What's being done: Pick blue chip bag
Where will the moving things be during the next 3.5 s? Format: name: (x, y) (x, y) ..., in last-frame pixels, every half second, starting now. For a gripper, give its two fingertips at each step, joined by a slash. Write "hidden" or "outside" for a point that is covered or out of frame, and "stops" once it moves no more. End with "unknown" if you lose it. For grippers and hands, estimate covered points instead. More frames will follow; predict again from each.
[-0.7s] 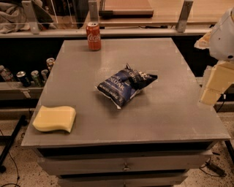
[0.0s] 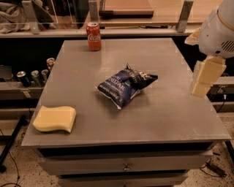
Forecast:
blue chip bag: (125, 85) (125, 85) (125, 85) (125, 85) (125, 84) (124, 78) (131, 72) (136, 64)
robot gripper: (196, 96)/(186, 42) (172, 88)/(162, 38) (152, 86)/(145, 42) (138, 86)/(135, 52) (132, 85)/(131, 65) (133, 77)/(133, 68) (139, 70)/(139, 62) (144, 62)/(144, 54)

